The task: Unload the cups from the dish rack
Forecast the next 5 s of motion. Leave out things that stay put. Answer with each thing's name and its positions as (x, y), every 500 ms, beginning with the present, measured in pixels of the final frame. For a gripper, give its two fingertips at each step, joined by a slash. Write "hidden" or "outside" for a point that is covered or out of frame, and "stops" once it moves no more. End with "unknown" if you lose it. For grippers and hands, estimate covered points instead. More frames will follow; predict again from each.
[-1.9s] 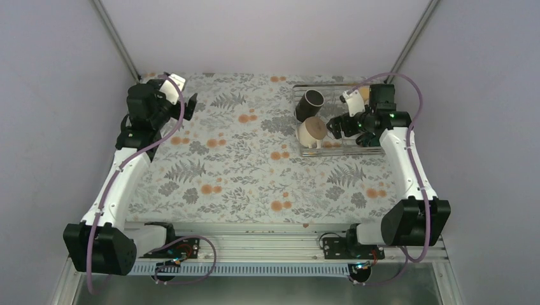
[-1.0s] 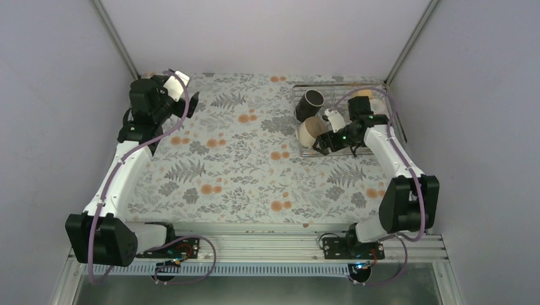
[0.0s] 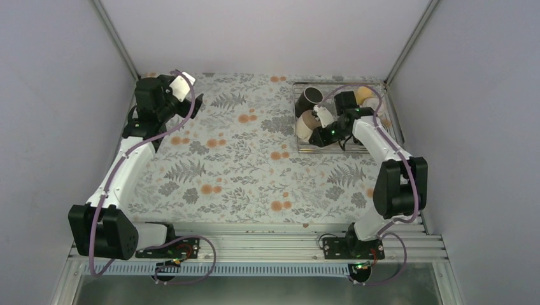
cream mug: (309, 126) (309, 125) (309, 124) (308, 122) (309, 112) (317, 105) (319, 95) (321, 89) (321, 92) (321, 94) (321, 97)
robot's left gripper: (176, 78)/(202, 95) (180, 79)/(205, 96) (181, 80)/(206, 98) (181, 81)/(206, 99) (183, 81)/(208, 99) (217, 80)/(238, 102) (255, 79)/(275, 99) (285, 97)/(301, 113) (296, 98)/(311, 108) (302, 100)/(315, 110) (305, 96)/(313, 102)
robot's right gripper: (311, 141)/(314, 140) (311, 139)/(319, 137) (307, 137)/(316, 135) (311, 136)/(316, 135) (314, 125)/(318, 124) (325, 110)/(328, 110) (330, 100)/(333, 100) (333, 95)/(335, 95) (333, 97)/(335, 98) (333, 100)/(334, 101) (332, 102)/(334, 103)

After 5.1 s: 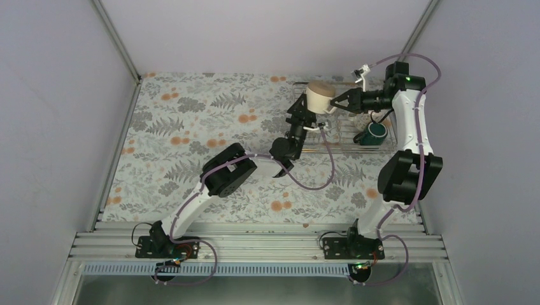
cream mug: (321, 98) (321, 98) (320, 90) (298, 80) (237, 32) (185, 56) (176, 96) (170, 115) stops
robot's left gripper: (305, 96)/(312, 101) (308, 95)/(312, 98) (313, 87)/(314, 88) (297, 84)/(298, 85) (214, 14)/(216, 16) (156, 48)/(158, 50) (163, 102)/(165, 103) (160, 110)/(162, 112) (157, 110)/(160, 113) (149, 98)/(160, 111) (136, 57)/(162, 74)
robot's right gripper: (332, 103)/(334, 104) (332, 103)/(334, 104) (330, 101)/(334, 103) (333, 98)/(348, 96) (342, 92)/(365, 80) (326, 93)/(347, 82) (314, 94)/(334, 84) (311, 96)/(330, 86) (308, 102)/(328, 93) stops

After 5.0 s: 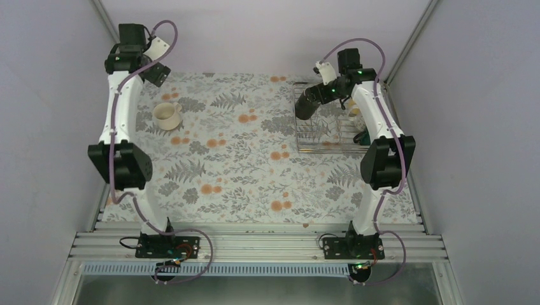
black mug: (308, 104) (308, 104) (308, 104) (308, 104) (309, 105) (314, 101) (325, 88) (329, 85) (327, 91) (327, 97) (327, 98)
robot's left gripper: (136, 56)/(162, 74) (148, 66)/(176, 80) (144, 66)/(173, 79) (145, 66)/(174, 79) (166, 68)/(193, 83) (231, 71)/(250, 92) (262, 76)/(278, 94) (298, 97)/(309, 107) (309, 97)/(317, 104) (314, 97)/(320, 102) (318, 100)/(320, 102)
robot's right gripper: (305, 100)/(325, 92) (302, 101)/(322, 95) (303, 99)/(323, 93) (301, 101)/(320, 95) (302, 100)/(319, 95) (309, 98)/(326, 94) (323, 78)/(342, 73) (328, 78)/(345, 76) (327, 84)/(342, 82) (325, 91)/(338, 89) (324, 91)/(337, 90)

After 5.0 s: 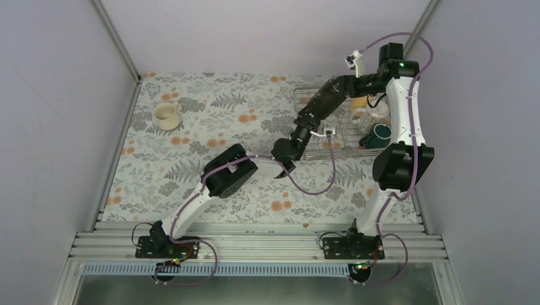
black mug: (327, 99) (331, 99) (330, 98) (322, 98) (311, 89) (291, 77) (195, 46) (146, 122) (148, 155) stops
robot's left gripper: (318, 100)/(320, 102) (320, 99)/(321, 100) (322, 97)/(323, 98) (324, 97)/(325, 98) (324, 105)/(324, 105) (289, 72)/(289, 73) (189, 37)/(191, 39) (138, 114)/(140, 116) (142, 145)/(144, 147) stops
robot's right gripper: (324, 91)/(337, 90) (326, 90)/(336, 92) (323, 89)/(334, 91) (320, 87)/(329, 90) (344, 77)/(354, 80) (347, 79)/(367, 74) (335, 73)/(362, 58) (326, 77)/(352, 63) (326, 84)/(350, 70) (328, 86)/(354, 72) (329, 86)/(355, 71)

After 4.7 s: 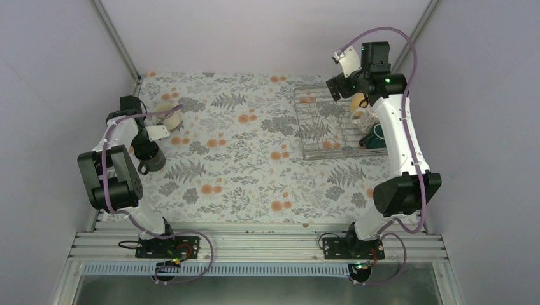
robot's left gripper: (145, 146)/(146, 148) (142, 142)/(146, 149) (119, 96)/(135, 118) (145, 55)/(173, 75) (168, 61)/(195, 78) (182, 63)/(208, 79) (186, 65)/(211, 81) (188, 66)/(212, 82) (192, 68)/(216, 85) (194, 69)/(217, 86) (198, 69)/(221, 87)
robot's right gripper: (328, 86)/(354, 71) (332, 85)/(359, 71) (353, 83)/(382, 74) (362, 98)/(388, 94) (360, 121)/(378, 107) (354, 116)/(365, 98) (351, 120)/(359, 103) (351, 123)/(358, 106) (357, 121)/(362, 108) (364, 116)/(365, 113) (362, 110)/(364, 106)

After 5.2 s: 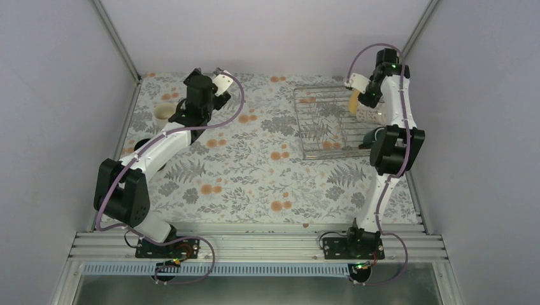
white floral mug with orange interior: (373, 113) (370, 113) (363, 115) (350, 109) (308, 107) (282, 119) (268, 127) (262, 130) (256, 134) (227, 133) (190, 143)
robot's left gripper: (199, 69)/(222, 87) (200, 70)/(222, 88) (205, 73)/(226, 91) (223, 83)/(241, 105) (247, 86)/(259, 114) (253, 94)/(258, 124) (259, 103)/(258, 128) (258, 117)/(257, 119) (257, 123)/(257, 125) (229, 119)/(228, 121) (189, 131)/(189, 133)
robot's right gripper: (363, 102)/(365, 98) (360, 99)/(362, 96) (354, 102)/(356, 99) (341, 97)/(342, 94) (303, 93)/(305, 89) (275, 104)/(275, 100) (260, 115)/(260, 111) (259, 114)/(259, 110) (259, 113)/(261, 97) (285, 105)/(295, 86) (297, 110)/(309, 91)

